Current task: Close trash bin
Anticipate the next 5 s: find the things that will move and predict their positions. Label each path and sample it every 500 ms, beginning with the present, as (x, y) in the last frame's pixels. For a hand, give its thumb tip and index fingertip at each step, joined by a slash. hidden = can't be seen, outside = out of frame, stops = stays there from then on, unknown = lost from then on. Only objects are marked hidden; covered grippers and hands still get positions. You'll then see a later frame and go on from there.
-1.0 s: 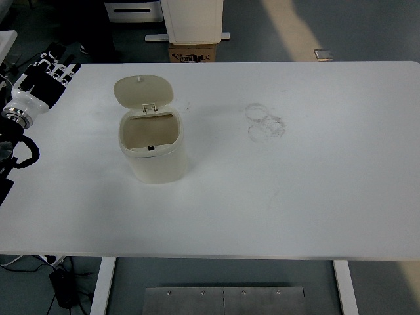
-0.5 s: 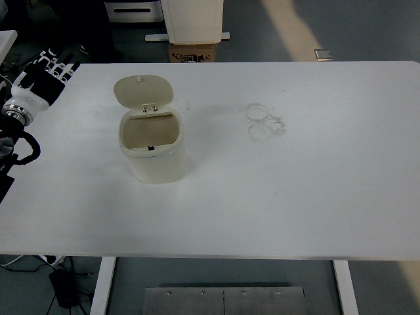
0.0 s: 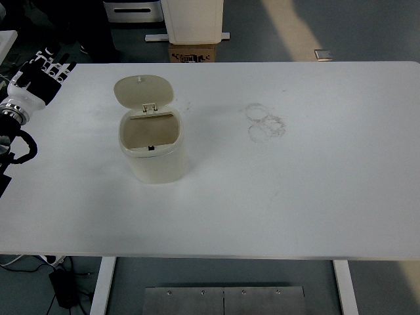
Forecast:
cream trash bin lid: (144, 92) (144, 92) (144, 92) (144, 92) (144, 92) (144, 92) (144, 92) (144, 92) (146, 102) (148, 114) (150, 123)
black and white robot hand: (58, 58)/(75, 63) (53, 56)/(69, 61) (54, 44)/(70, 45) (48, 18)/(67, 12) (66, 8)/(86, 1) (118, 8)/(129, 0) (140, 61)/(151, 30) (135, 108)/(159, 64) (136, 130)/(171, 85) (136, 150)/(171, 107) (136, 160)/(170, 118)

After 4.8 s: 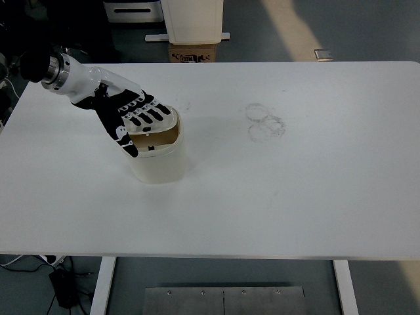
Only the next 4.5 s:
cream trash bin lid: (149, 120) (150, 127) stops
black and white robot hand: (136, 156)/(170, 113) (136, 166)/(170, 125) (138, 171)/(171, 130) (138, 171)/(171, 130) (140, 137)/(172, 93) (140, 114)/(172, 66) outside outside (46, 23)/(59, 35) (51, 41)/(64, 51)

